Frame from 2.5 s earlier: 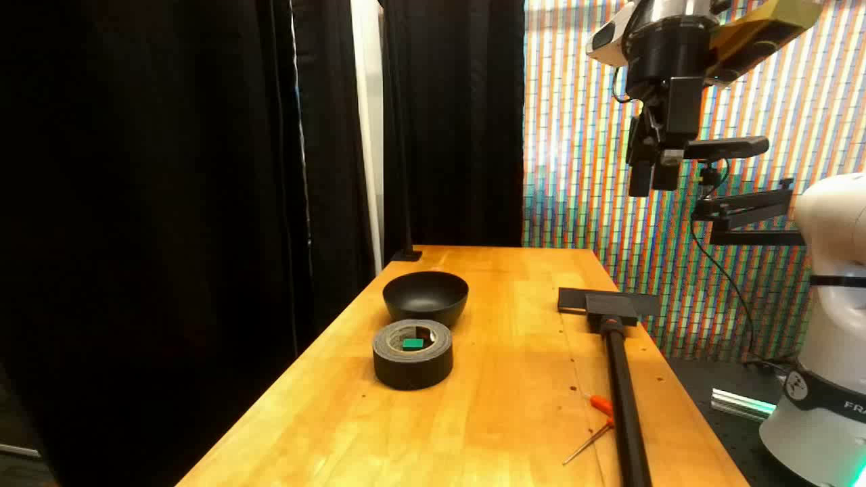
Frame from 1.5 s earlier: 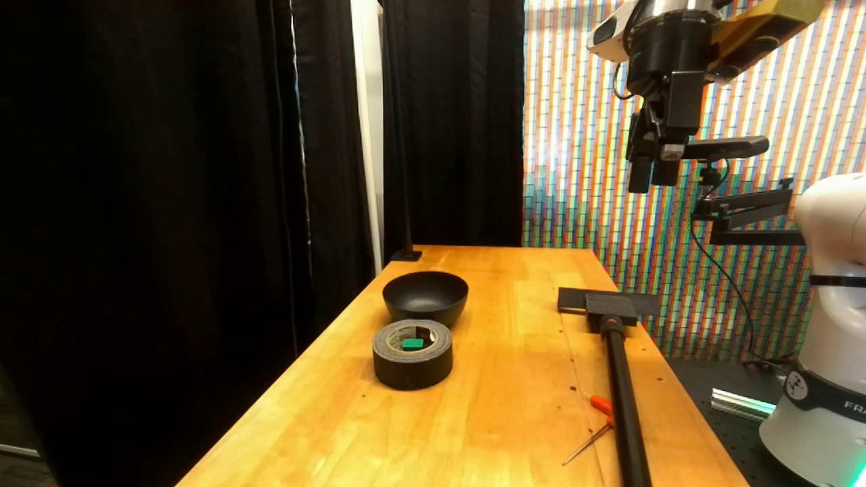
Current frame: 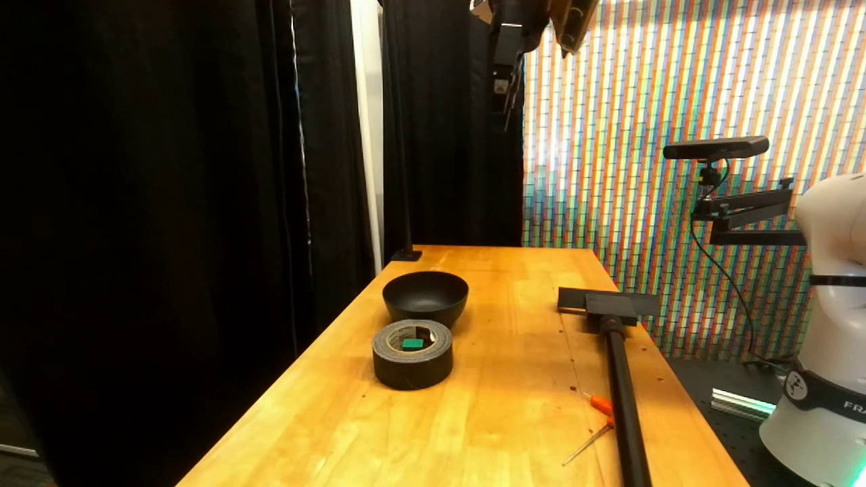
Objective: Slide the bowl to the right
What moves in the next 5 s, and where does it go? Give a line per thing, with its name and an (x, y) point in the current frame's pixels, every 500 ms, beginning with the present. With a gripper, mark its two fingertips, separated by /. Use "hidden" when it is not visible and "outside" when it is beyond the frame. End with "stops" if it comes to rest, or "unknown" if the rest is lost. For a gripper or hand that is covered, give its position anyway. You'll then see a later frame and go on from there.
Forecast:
gripper: (498, 130)/(496, 113) (449, 138)/(434, 121) (433, 165)/(415, 152) (450, 169)/(432, 157) (455, 186)/(434, 177) (446, 207)/(419, 197) (443, 211)/(414, 201) (456, 211)/(432, 209) (463, 223)/(442, 229) (465, 234)/(444, 245) (471, 242)/(448, 255)

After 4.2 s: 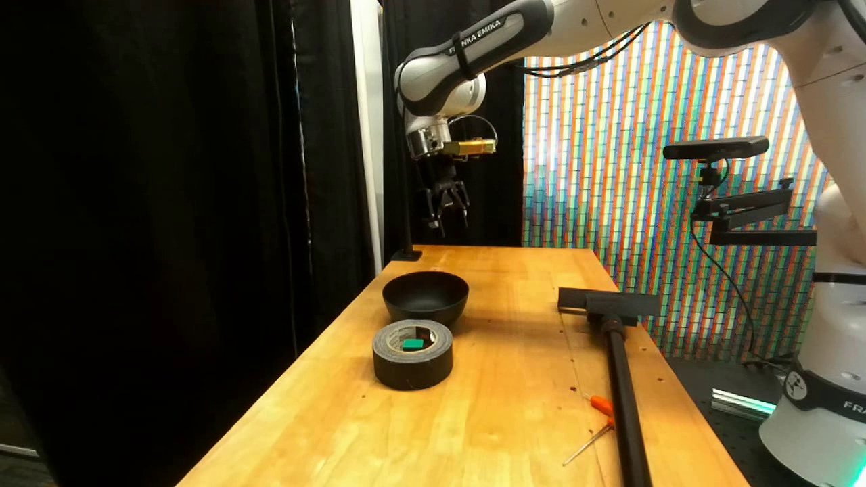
gripper: (463, 228)/(442, 238) (468, 237)/(447, 249) (471, 244)/(448, 257) (474, 252)/(448, 268) (491, 259)/(461, 276) (488, 258)/(455, 271) (473, 250)/(443, 262) (464, 254)/(435, 264) (461, 269)/(433, 280) (452, 276)/(432, 284) (448, 274)/(443, 275)

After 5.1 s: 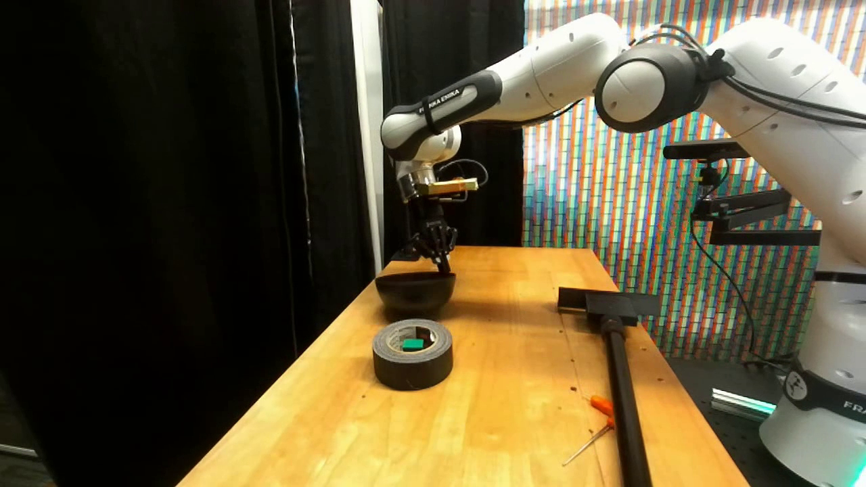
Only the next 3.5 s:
black bowl: (415, 294) (423, 283) (437, 273) (446, 268) (455, 262) stops
gripper: (448, 273)/(445, 274) (454, 263)/(453, 263) (467, 254)/(466, 254) (477, 249)/(476, 249) (485, 245)/(484, 246) stops

